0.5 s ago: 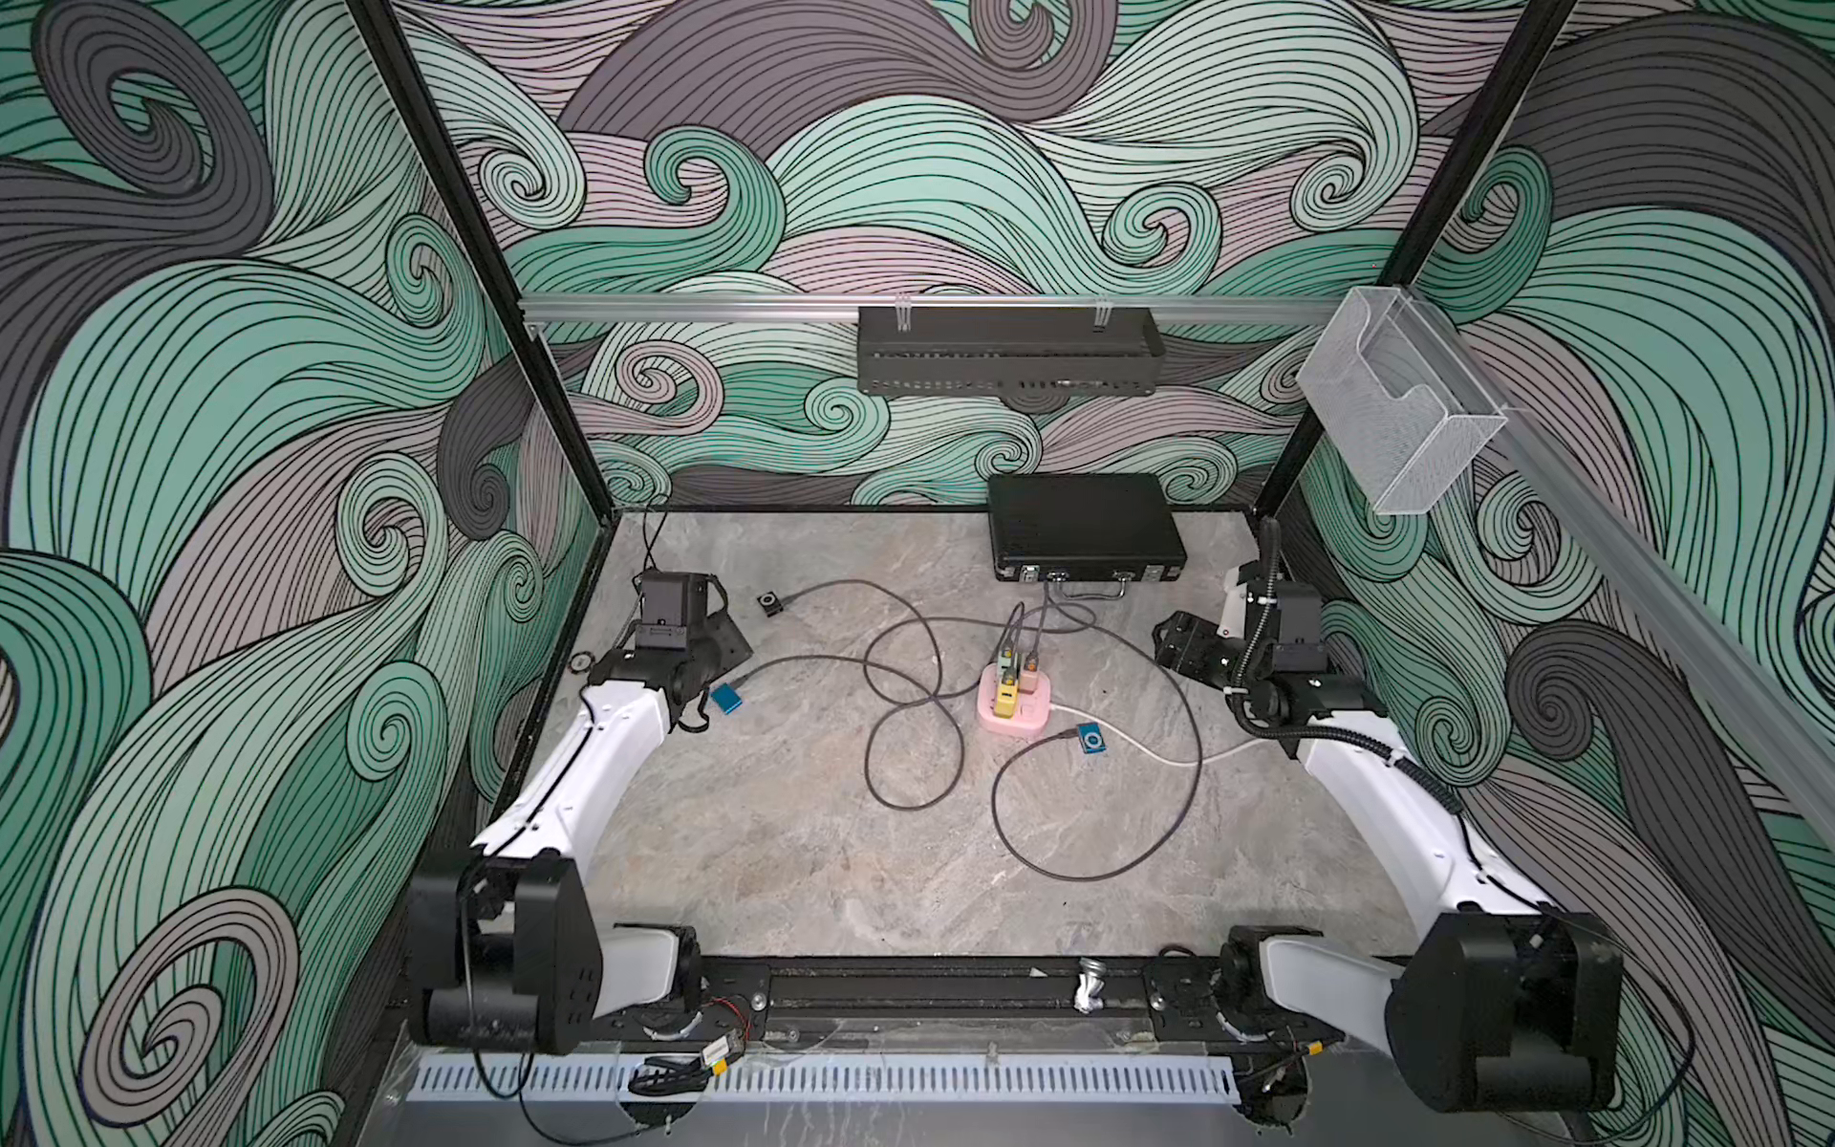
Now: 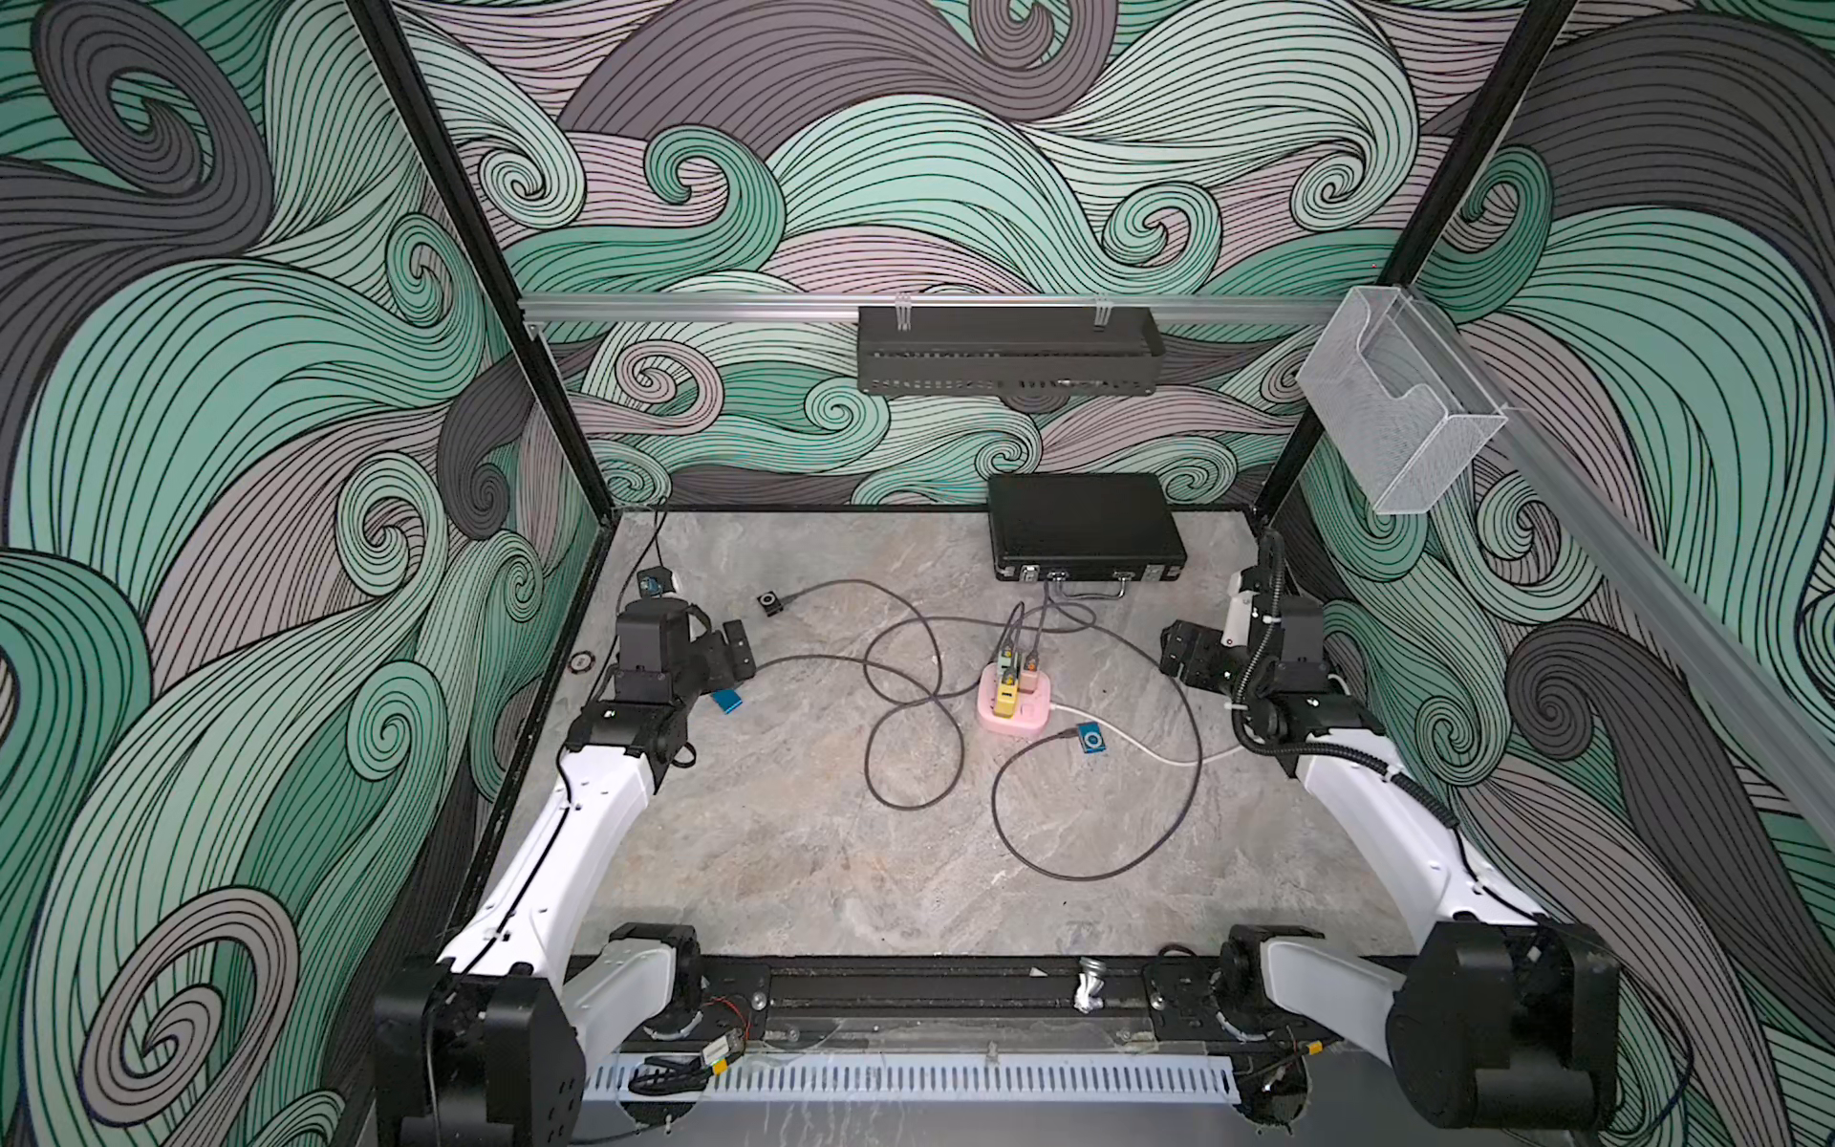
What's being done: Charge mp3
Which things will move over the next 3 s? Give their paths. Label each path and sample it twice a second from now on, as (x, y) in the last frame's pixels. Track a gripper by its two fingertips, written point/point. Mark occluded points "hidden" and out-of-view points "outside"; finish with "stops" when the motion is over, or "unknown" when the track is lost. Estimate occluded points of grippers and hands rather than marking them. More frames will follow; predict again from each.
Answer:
robot's left gripper: (665, 651)/(738, 632) (683, 656)/(755, 657) (704, 662)/(770, 669) (707, 657)/(773, 666) (697, 661)/(762, 665) stops
robot's right gripper: (1166, 634)/(1230, 650) (1176, 650)/(1243, 666) (1155, 665)/(1223, 675) (1134, 659)/(1200, 658) stops

